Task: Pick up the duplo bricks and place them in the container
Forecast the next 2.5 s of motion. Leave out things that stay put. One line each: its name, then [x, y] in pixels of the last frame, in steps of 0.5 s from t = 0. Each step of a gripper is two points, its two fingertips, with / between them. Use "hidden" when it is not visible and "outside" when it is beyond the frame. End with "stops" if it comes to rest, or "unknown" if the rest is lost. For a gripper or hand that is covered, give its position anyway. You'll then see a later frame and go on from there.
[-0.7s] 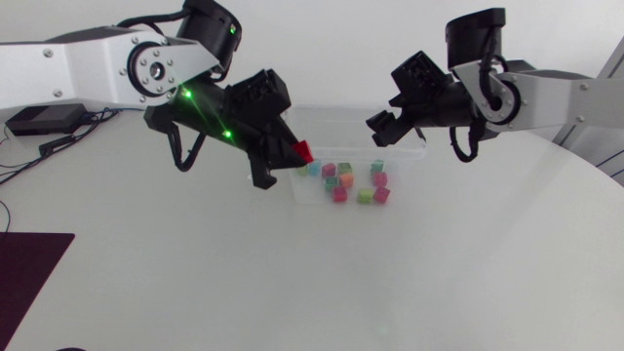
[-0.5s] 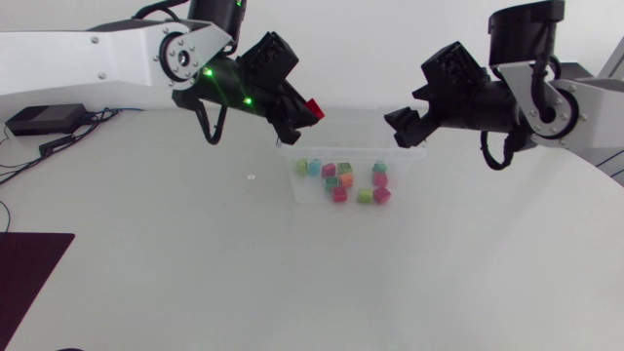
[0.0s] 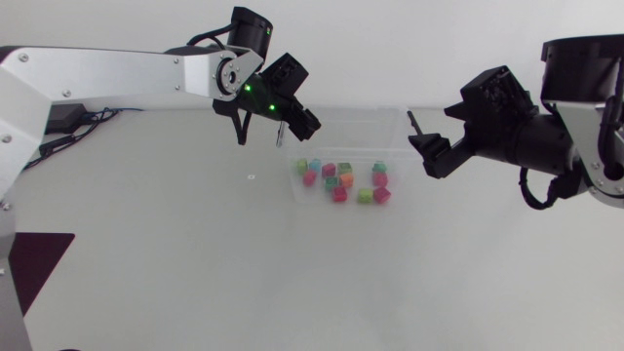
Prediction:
robot's left gripper: [302, 112]/[320, 131] [246, 104]/[275, 128] [185, 110]/[225, 138] [120, 128]/[174, 154] [79, 166]/[140, 185] [78, 208]/[134, 214]
robot's right gripper: [405, 145]/[442, 117] [455, 148]/[508, 122] [514, 181]/[583, 161] [531, 214]/[604, 198] [513, 217]/[580, 206] [494, 217]/[552, 215]

